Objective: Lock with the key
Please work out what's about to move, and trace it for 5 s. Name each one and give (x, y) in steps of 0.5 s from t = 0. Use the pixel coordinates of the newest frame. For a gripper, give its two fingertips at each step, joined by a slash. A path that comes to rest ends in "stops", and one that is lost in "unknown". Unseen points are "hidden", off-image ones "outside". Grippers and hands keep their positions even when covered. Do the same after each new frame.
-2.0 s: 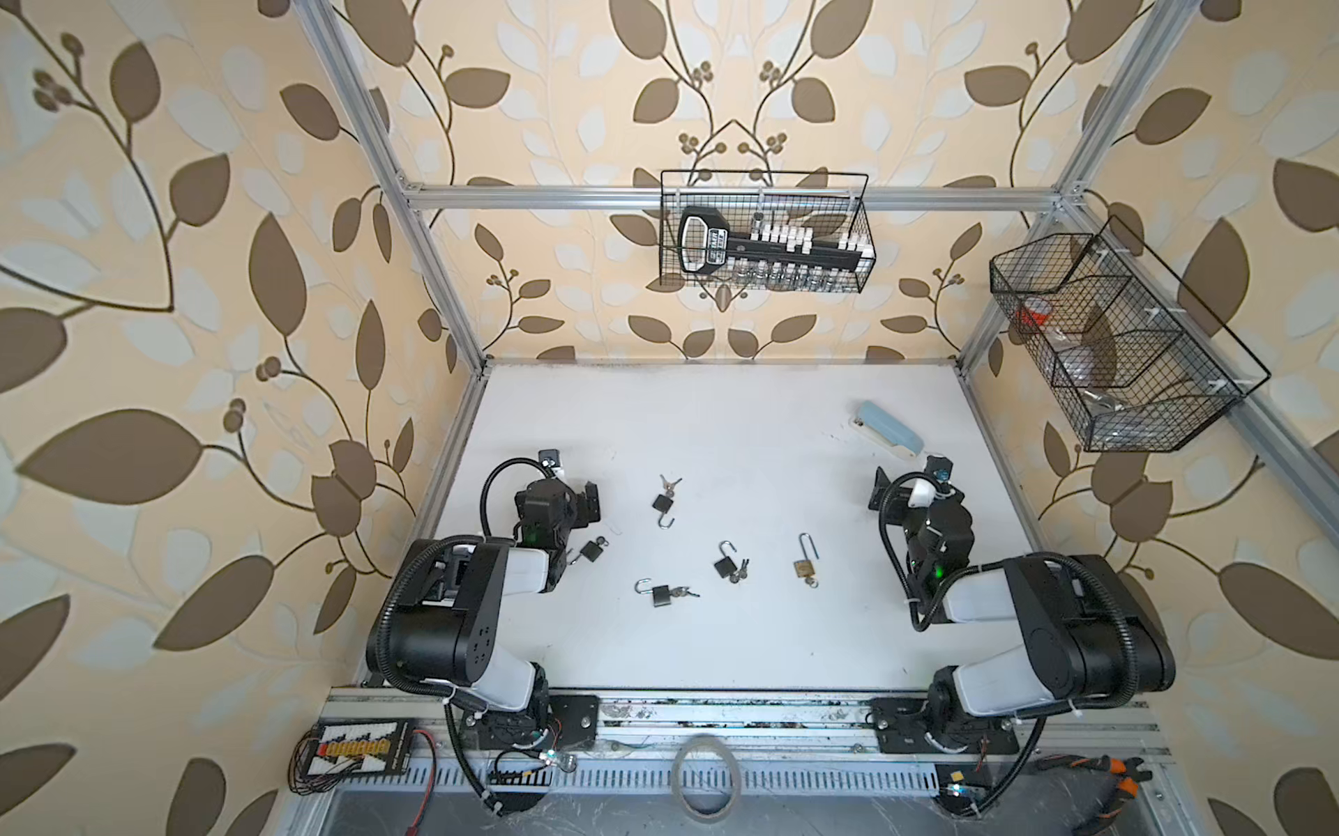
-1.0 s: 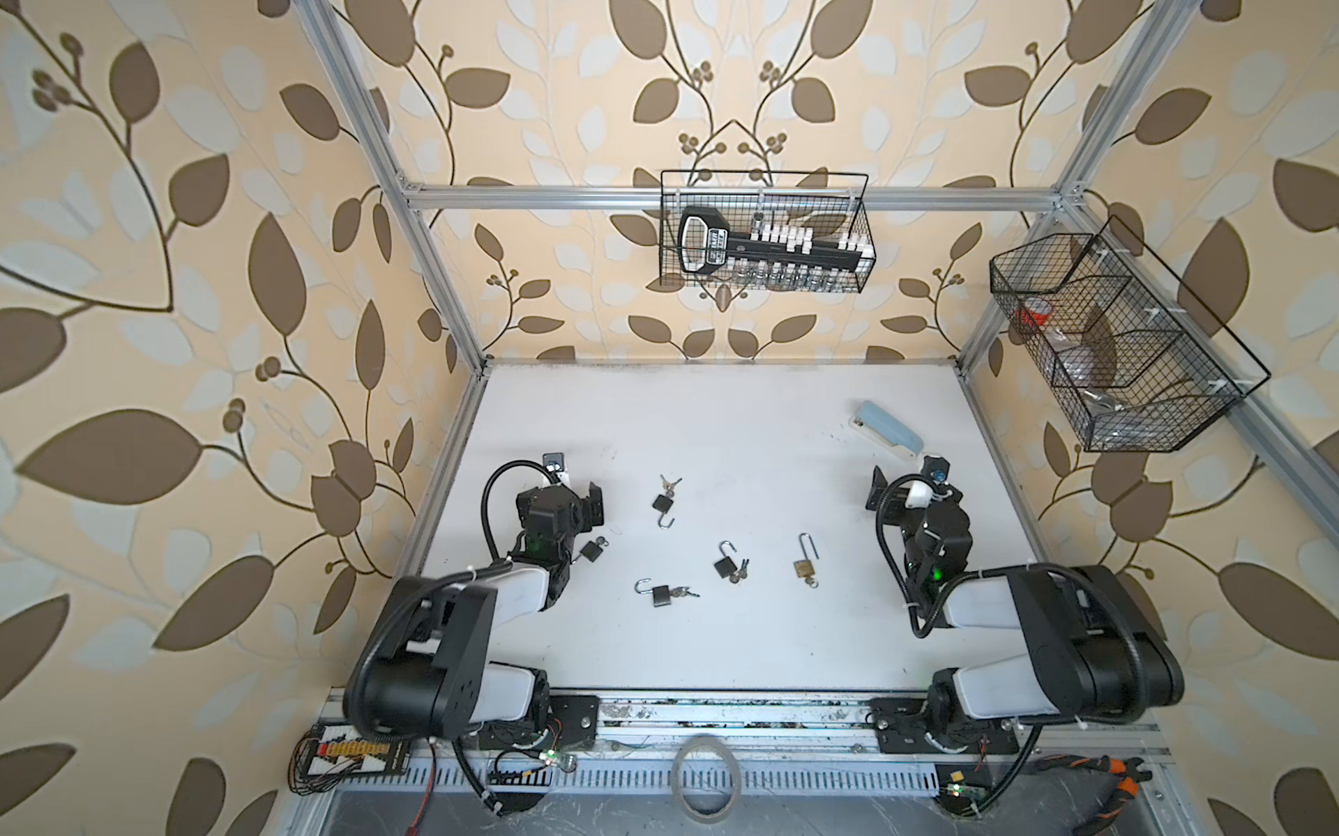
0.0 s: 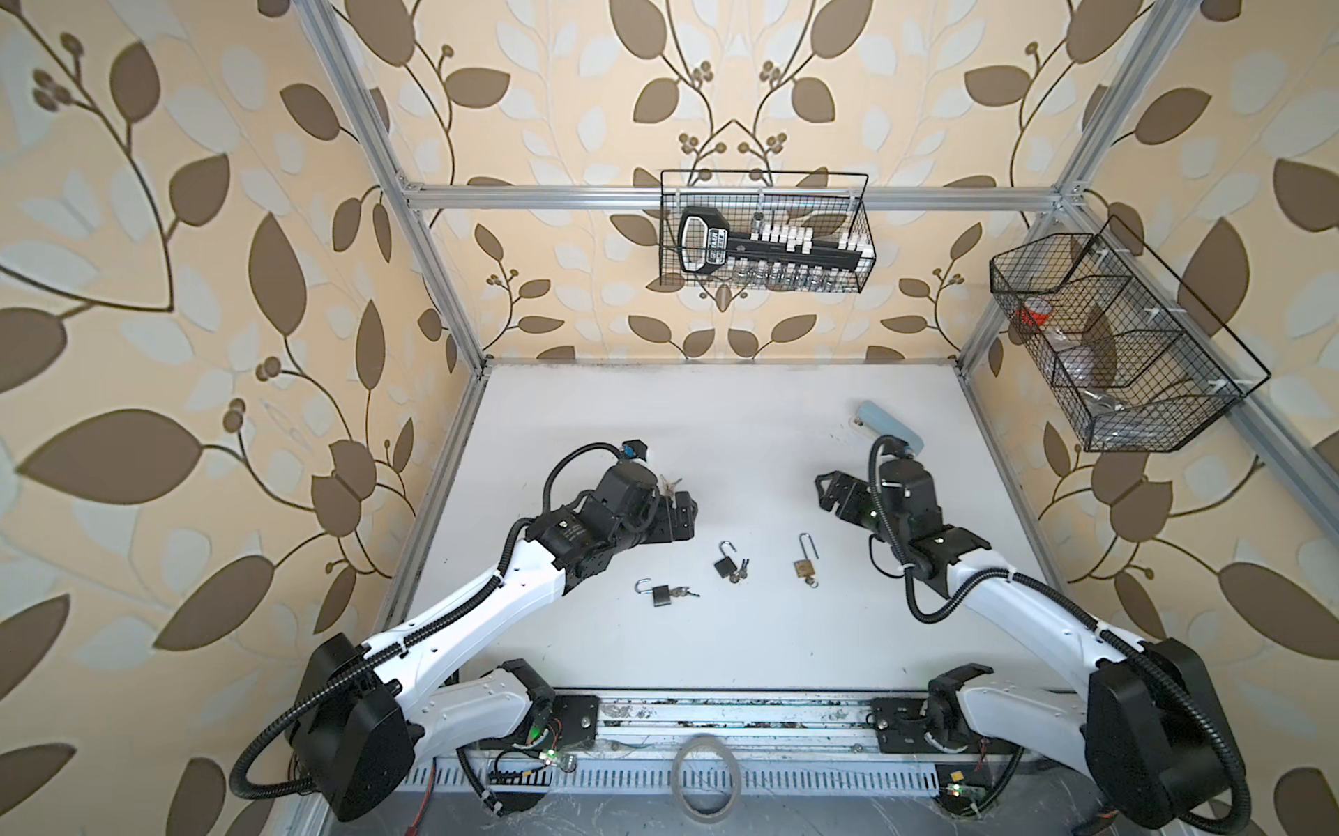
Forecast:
brass long-shackle padlock: (806, 558) hidden hidden hidden hidden (803, 485) (777, 458) (755, 456) (738, 471) (733, 485) (734, 491)
robot's left gripper: (641, 511)/(693, 507) (667, 510)/(717, 508) (663, 507)/(714, 505) (661, 506)/(712, 504) (660, 506)/(711, 504) (638, 479)/(692, 486) (661, 448)/(709, 489) (665, 442)/(701, 505) (703, 456)/(720, 508) (710, 470)/(719, 501) (715, 480)/(718, 496)
robot's right gripper: (821, 479)/(861, 495) (793, 562)/(826, 562) (800, 566)/(825, 563) (792, 573)/(815, 569) (795, 571)/(812, 568) (798, 530)/(812, 528) (784, 478)/(797, 468) (761, 475)/(768, 457) (759, 491)/(761, 470) (754, 503)/(754, 483) (758, 509)/(758, 489)

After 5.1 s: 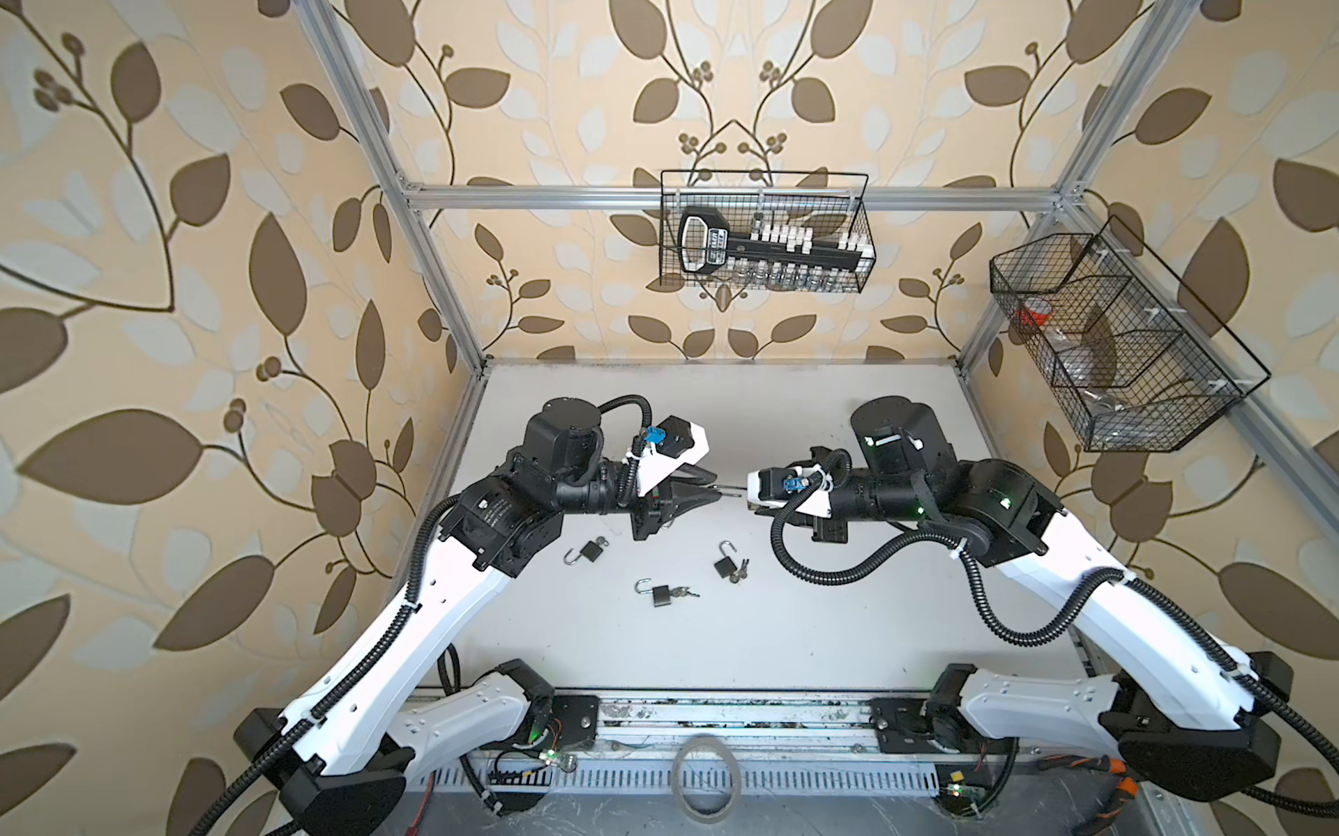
brass long-shackle padlock: (734, 491) (734, 491) (738, 491) (733, 456) (753, 452) (761, 460) (763, 463) (760, 464) (758, 466) (751, 468) (740, 468)
small silver key: hidden hidden hidden (759, 451) (783, 450) (794, 461) (797, 464) (794, 463) hidden hidden hidden
robot's left gripper: (715, 480)/(719, 496) (718, 486)/(720, 497) (719, 489)/(720, 491) (710, 458)/(711, 460) (724, 450)/(724, 452) (729, 457)/(730, 458) (727, 460)/(727, 461) stops
robot's right gripper: (758, 510)/(758, 489) (758, 510)/(758, 489) (755, 514)/(757, 479) (802, 454)/(827, 409) (800, 487)/(797, 434) (784, 487)/(777, 449) (778, 477)/(775, 451) (783, 474)/(780, 452) (779, 467)/(777, 457) (778, 472)/(777, 464) (758, 475)/(757, 467)

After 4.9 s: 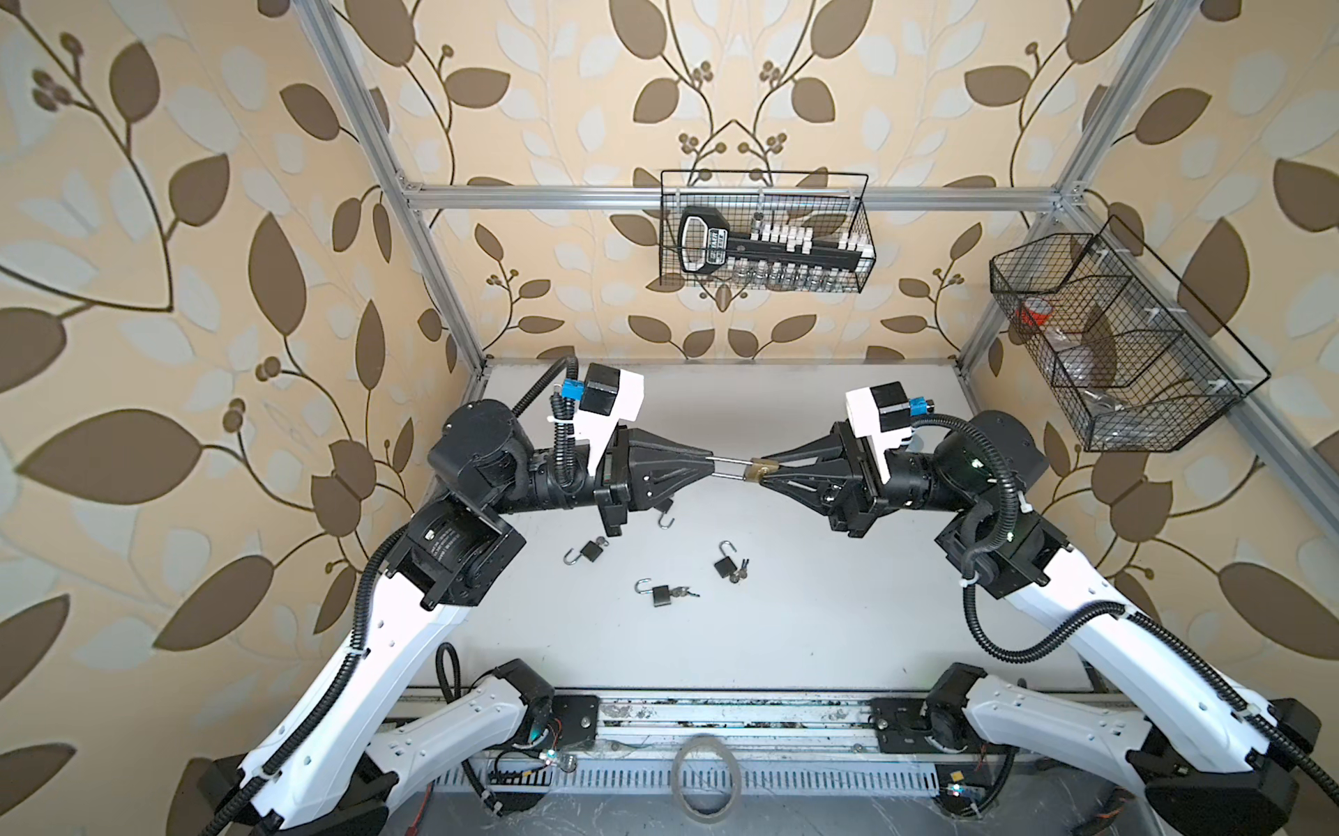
brass long-shackle padlock: (741, 468) (739, 466) (749, 468) (753, 477) (758, 480) (768, 491) (767, 487) (759, 483) (762, 493) (767, 502) (765, 510)
robot's left gripper: (720, 463)/(720, 465) (719, 460)/(719, 462) (732, 462)/(732, 465) (738, 472)/(738, 474) (745, 469)/(745, 472) (743, 486)/(743, 488) (738, 494)/(739, 497) (753, 501)/(753, 503) (750, 509)/(750, 511) (746, 516)/(746, 519) (746, 523)/(747, 525)
robot's right gripper: (758, 476)/(757, 468) (758, 471)/(757, 462) (762, 472)/(761, 463) (764, 482)/(763, 473) (764, 487)/(763, 477) (778, 495)/(777, 486) (779, 491)/(778, 482) (766, 476)/(765, 467) (772, 486)/(772, 478) (783, 501)/(782, 492) (780, 508)/(779, 499)

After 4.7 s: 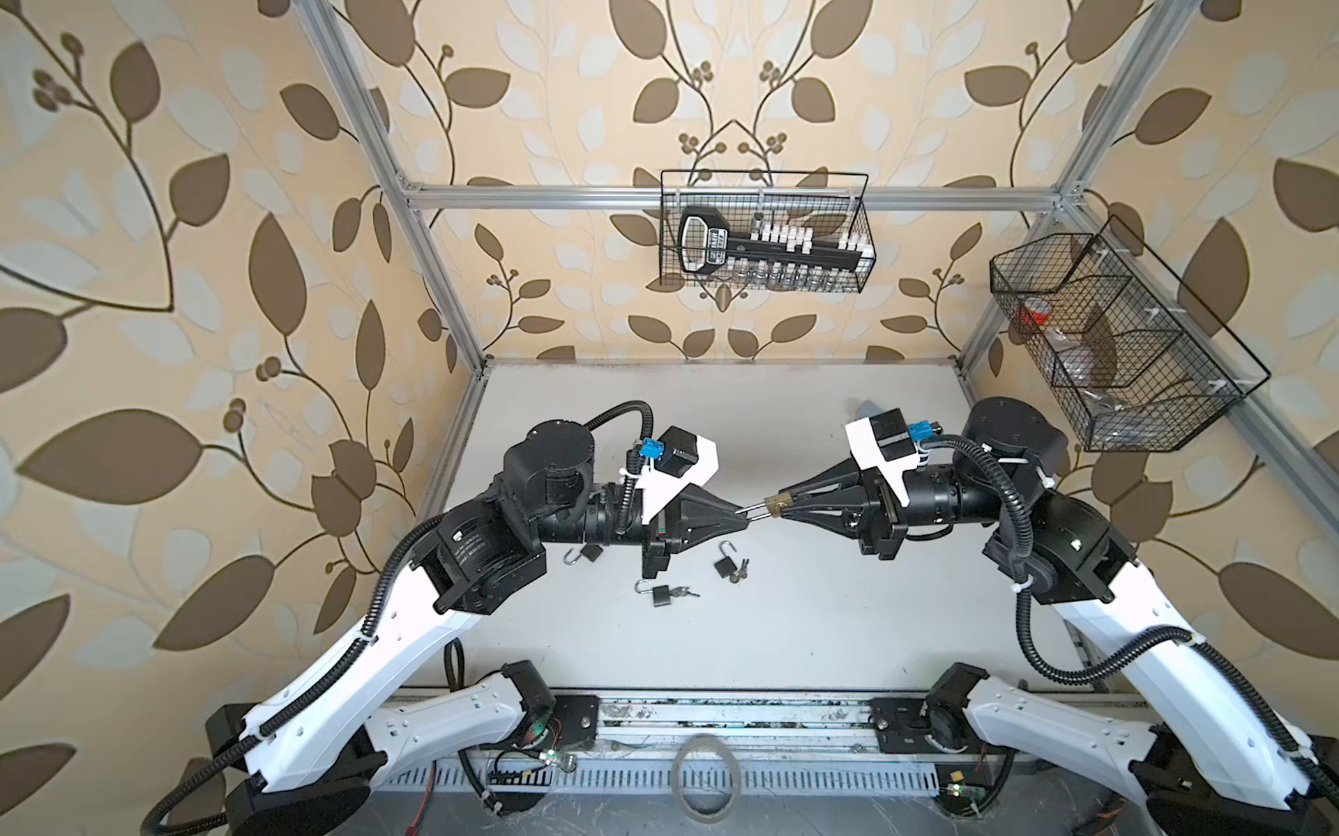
brass long-shackle padlock: (770, 506) (761, 514) (753, 521) (744, 523) (736, 521) (740, 521) (759, 507) (782, 504) (776, 505) (766, 505) (757, 506)
robot's left gripper: (744, 517)/(744, 520) (744, 530)/(744, 532) (738, 534)/(738, 536) (727, 527)/(727, 530) (720, 535)/(720, 537) (731, 533)/(732, 535) (749, 510)/(752, 525) (723, 474)/(738, 550) (740, 472)/(754, 537) (757, 500)/(758, 502) (757, 504)/(757, 506)
robot's right gripper: (784, 504)/(783, 495) (775, 516)/(774, 507) (767, 527)/(765, 517) (748, 521)/(747, 513) (735, 527)/(734, 519) (741, 528)/(740, 519) (778, 511)/(777, 502) (804, 511)/(803, 502) (796, 502)/(794, 493) (780, 505)/(778, 496) (783, 511)/(780, 497)

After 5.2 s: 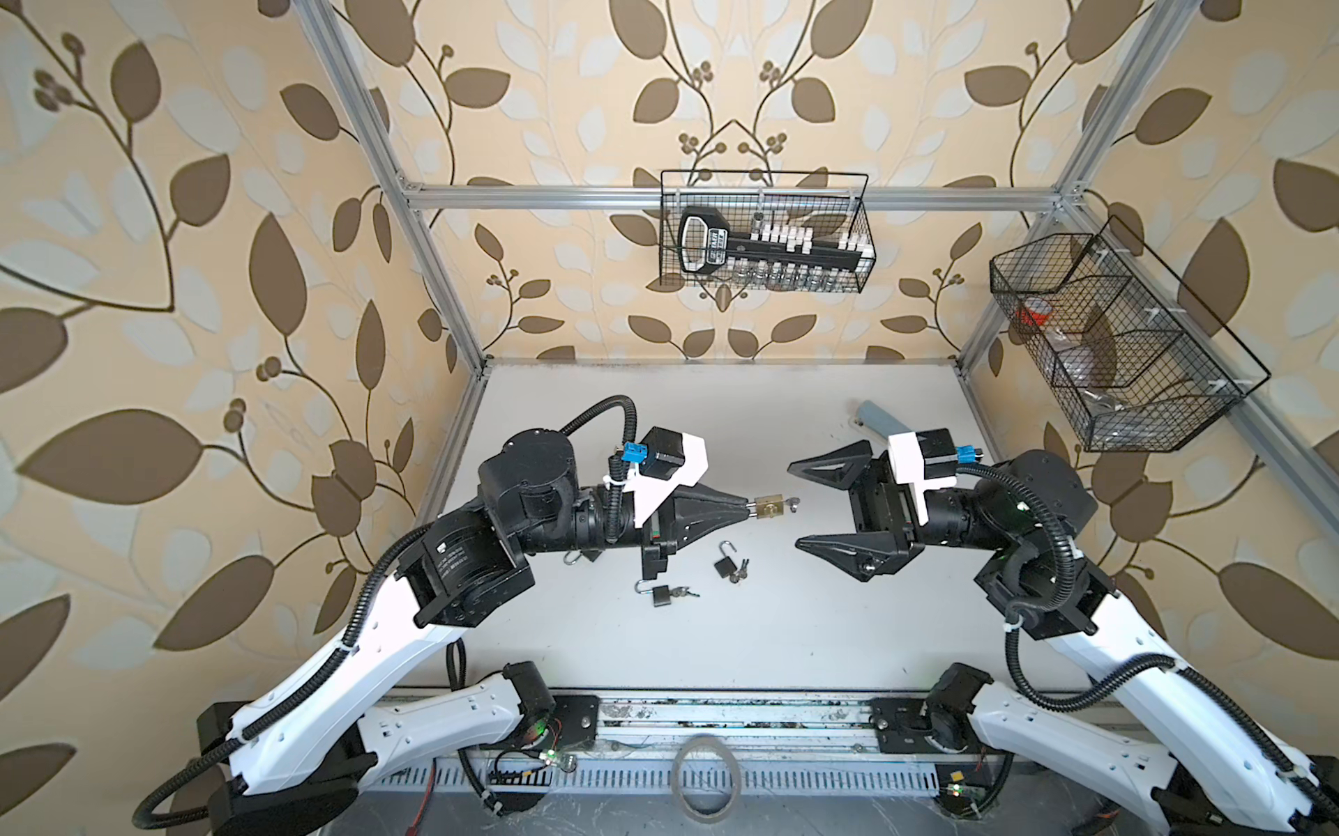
brass long-shackle padlock: (751, 508) (747, 512) (747, 510) (724, 514) (716, 474) (702, 468) (688, 462) (684, 462) (717, 478) (735, 493) (742, 508)
small silver key: (789, 504) (785, 508) (785, 504) (820, 481) (808, 483) hidden hidden (826, 552) hidden hidden hidden
robot's left gripper: (747, 508)/(748, 510) (743, 512)/(743, 515) (743, 509)/(744, 512) (721, 512)/(722, 515) (710, 473)/(712, 475) (673, 449)/(674, 450) (675, 459)/(677, 460) (682, 464)/(684, 465) (720, 478)/(721, 479) (750, 511)/(751, 513) (754, 520)/(755, 521)
robot's right gripper: (798, 537)/(790, 470) (793, 514)/(790, 477) (790, 500)/(790, 498) (835, 476)/(835, 474) (816, 481)/(817, 481) (835, 503)/(835, 504) (840, 533)/(840, 534) (846, 542)/(853, 552) (799, 498)/(823, 489) (772, 519)/(779, 481) (768, 530)/(769, 508)

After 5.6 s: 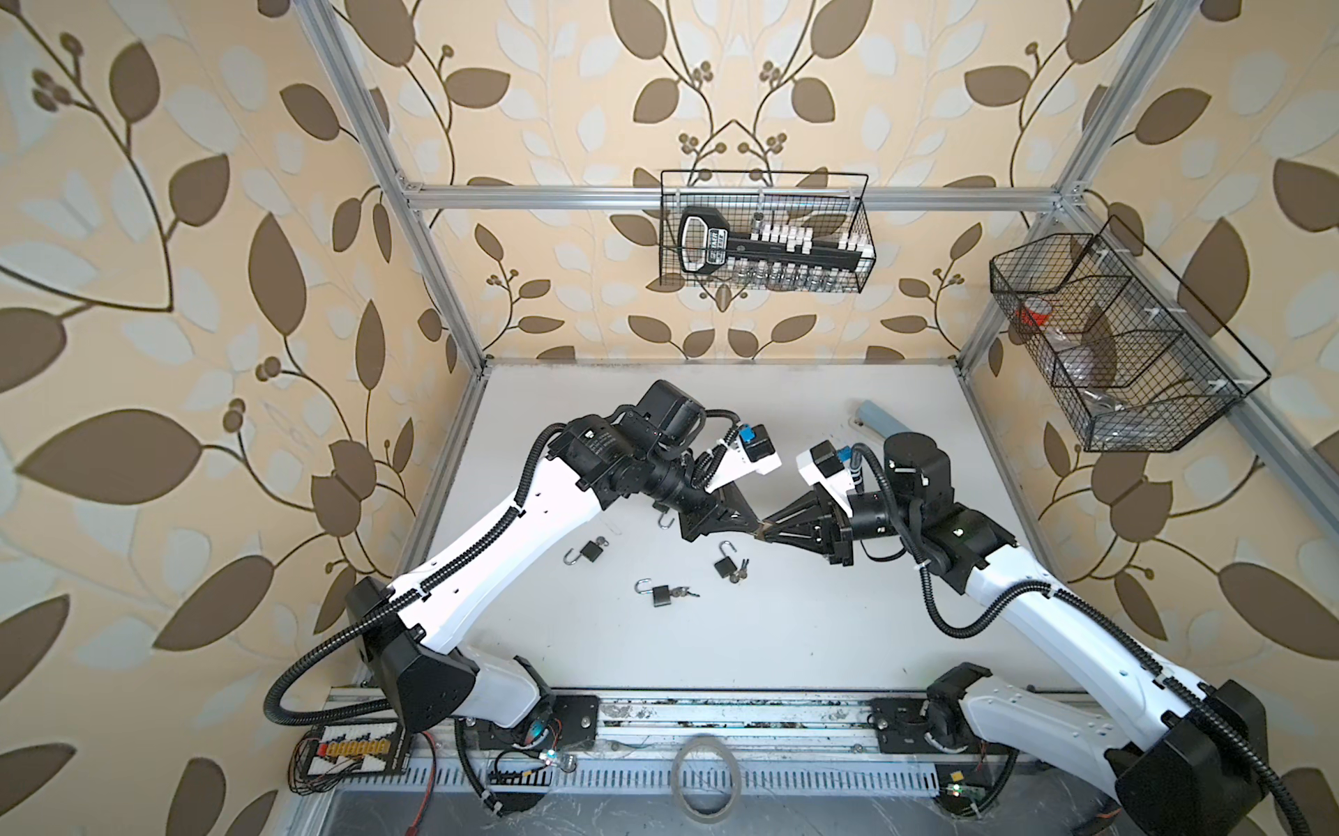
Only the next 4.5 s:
brass long-shackle padlock: (751, 525) (779, 501) (801, 529) (804, 541) (803, 543) hidden hidden hidden hidden hidden
robot's left gripper: (755, 525)/(756, 527) (711, 471)/(745, 517) (658, 477)/(708, 497) (654, 476)/(705, 493) (657, 482)/(708, 497) (659, 484)/(709, 498) (668, 488)/(717, 501) (620, 514)/(659, 493) (599, 512)/(630, 483) (600, 508)/(630, 479)
robot's right gripper: (765, 532)/(764, 527) (784, 508)/(787, 505) (803, 540)/(806, 542) (805, 548)/(809, 550) (802, 549)/(806, 551) (800, 548)/(805, 552) (805, 546)/(818, 554) (750, 542)/(770, 534) (715, 563)/(740, 548) (717, 571)/(740, 558)

